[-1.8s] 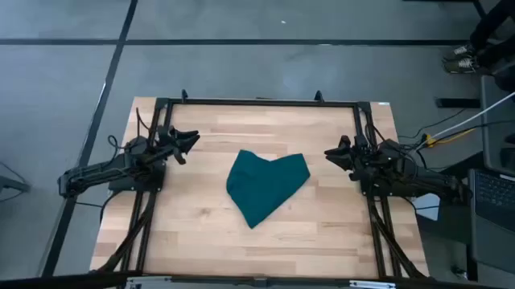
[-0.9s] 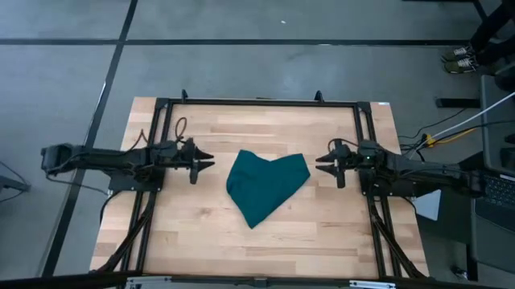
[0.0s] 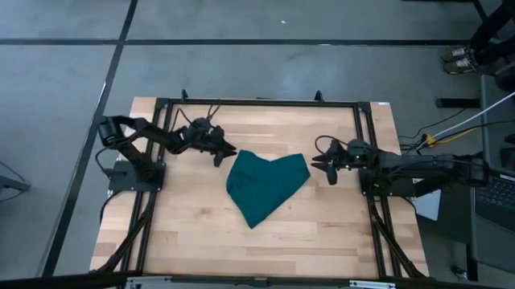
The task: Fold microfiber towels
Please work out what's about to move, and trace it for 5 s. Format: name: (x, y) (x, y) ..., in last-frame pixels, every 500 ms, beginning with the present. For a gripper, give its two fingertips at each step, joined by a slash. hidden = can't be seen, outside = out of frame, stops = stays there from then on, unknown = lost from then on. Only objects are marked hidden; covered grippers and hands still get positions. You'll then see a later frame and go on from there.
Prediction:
teal towel: (264, 184) (263, 184) (263, 184) (262, 184) (262, 184) (262, 184) (262, 185) (262, 183) (261, 188) (258, 201) (254, 210)
robot's left gripper: (237, 150)/(238, 154) (244, 150)/(245, 154) (242, 150)/(244, 154) (238, 154)/(239, 159) (239, 154)/(240, 159) (241, 157)/(243, 161) (245, 168)/(245, 168) (245, 154)/(245, 154) (242, 200)/(242, 200) (239, 247)/(239, 247) (231, 252)/(231, 252)
robot's right gripper: (311, 164)/(312, 159) (303, 162)/(305, 157) (294, 162)/(296, 159) (292, 161)/(294, 159) (291, 161)/(294, 156) (292, 159)/(294, 157) (293, 159)/(293, 159) (291, 160)/(295, 155) (281, 155)/(285, 151) (271, 159)/(274, 155) (278, 176)/(280, 170)

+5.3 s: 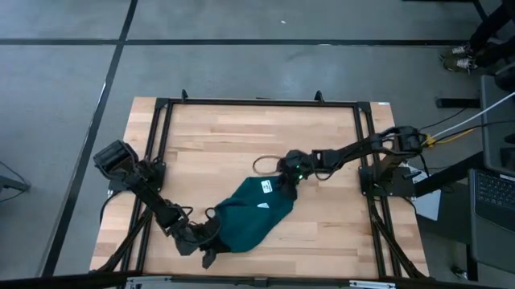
teal towel: (252, 213) (253, 212) (253, 211) (253, 211) (251, 208) (248, 201) (248, 193) (255, 190) (258, 192) stops
robot's left gripper: (231, 250)/(231, 250) (230, 245)/(230, 245) (230, 245)/(230, 245) (230, 246)/(230, 246) (231, 245)/(231, 245) (223, 249)/(223, 249) (212, 243)/(212, 243) (208, 237)/(208, 237) (203, 251)/(203, 251) (209, 235)/(210, 238) (227, 192)/(228, 193)
robot's right gripper: (273, 192)/(273, 186) (250, 196)/(250, 191) (251, 188)/(251, 182) (249, 186)/(250, 181) (248, 186)/(248, 182) (247, 167)/(247, 167) (257, 133)/(257, 133) (275, 120)/(275, 120) (277, 121)/(278, 121) (271, 132)/(274, 129) (283, 172)/(284, 169)

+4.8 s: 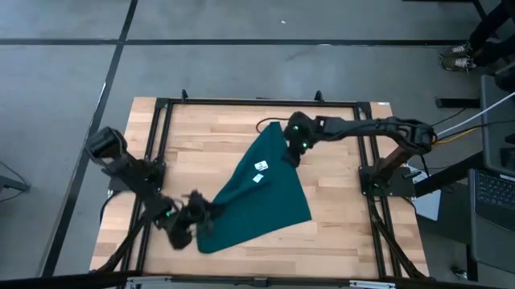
teal towel: (257, 193) (257, 193) (257, 193) (257, 193) (257, 193) (257, 193) (257, 193) (257, 193) (257, 193) (257, 186) (252, 178)
robot's left gripper: (226, 204)/(227, 206) (234, 187)/(234, 189) (239, 174)/(239, 176) (234, 177)/(234, 178) (243, 172)/(242, 174) (251, 167)/(250, 169) (257, 167)/(254, 172) (256, 170)/(253, 175) (255, 171)/(255, 172) (254, 151)/(254, 151) (217, 128)/(217, 128)
robot's right gripper: (281, 162)/(283, 158) (290, 177)/(292, 172) (281, 172)/(282, 168) (272, 180)/(272, 177) (282, 192)/(284, 189) (284, 197)/(285, 194) (286, 199)/(288, 195) (285, 196)/(286, 192) stops

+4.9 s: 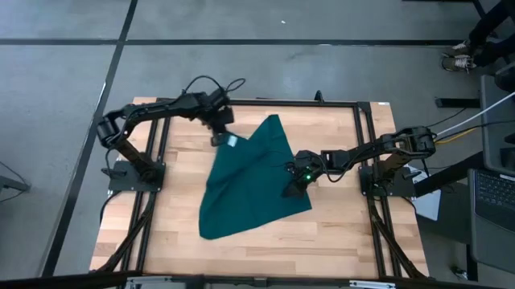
teal towel: (253, 179) (247, 172) (243, 167) (243, 167) (243, 168) stops
robot's left gripper: (226, 130)/(226, 130) (199, 111)/(199, 111) (200, 123)/(201, 126) (213, 160)/(214, 160) (214, 167)/(214, 167) (214, 166)/(215, 166) (220, 194)/(220, 194) (203, 206)/(203, 207) (208, 216)/(208, 216) (229, 212)/(229, 212) (230, 205)/(230, 205)
robot's right gripper: (281, 196)/(282, 193) (279, 191)/(281, 188) (279, 190)/(282, 186) (279, 193)/(281, 189) (283, 205)/(286, 202) (242, 227)/(244, 223) (271, 203)/(272, 200) (285, 219)/(285, 213) (281, 210)/(282, 204) (272, 179)/(274, 175) (277, 154)/(280, 150)

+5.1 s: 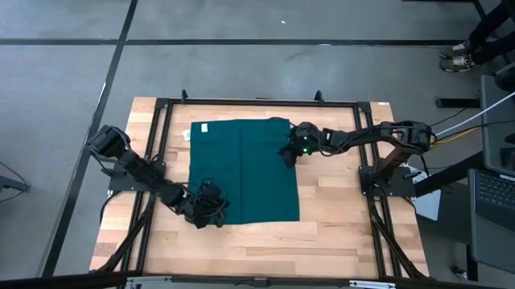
teal towel: (241, 172) (242, 172) (244, 176) (243, 180) (242, 181) (242, 181) (242, 181) (246, 184) (251, 187) (258, 189) (261, 189)
robot's left gripper: (231, 203)/(231, 203) (228, 199)/(228, 199) (221, 183)/(221, 183) (218, 169)/(218, 169) (222, 192)/(222, 192) (232, 202)/(232, 202) (220, 194)/(220, 194) (214, 188)/(214, 188) (208, 180)/(208, 181) (214, 165)/(214, 165) (211, 207)/(211, 207)
robot's right gripper: (277, 153)/(280, 150) (274, 160)/(277, 157) (277, 181)/(279, 178) (276, 203)/(279, 200) (277, 178)/(280, 173) (273, 155)/(275, 151) (263, 154)/(265, 151) (278, 164)/(279, 160) (282, 183)/(284, 178) (295, 187)/(298, 182) (292, 226)/(293, 221)

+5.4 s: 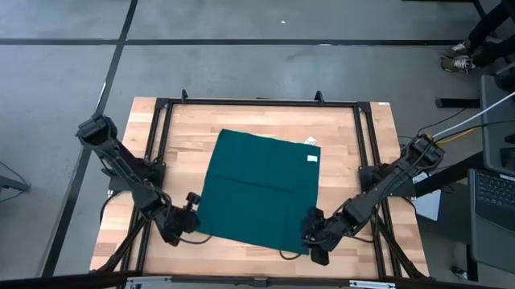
teal towel: (261, 189) (261, 189) (261, 189) (260, 190) (260, 190) (260, 190) (260, 189) (261, 182) (262, 176) (263, 170) (264, 163)
robot's left gripper: (201, 223)/(200, 224) (200, 224)/(197, 230) (200, 221)/(198, 227) (203, 228)/(201, 234) (203, 227)/(202, 232) (202, 228)/(202, 229) (204, 224)/(204, 224) (206, 202)/(206, 202) (213, 178)/(213, 178) (218, 154)/(219, 154) (225, 131)/(225, 131)
robot's right gripper: (302, 247)/(302, 240) (305, 257)/(304, 248) (305, 259)/(305, 250) (302, 253)/(302, 244) (301, 247)/(301, 242) (300, 244)/(300, 244) (296, 244)/(296, 244) (304, 229)/(304, 229) (307, 197)/(307, 197) (308, 171)/(308, 171) (317, 155)/(317, 155)

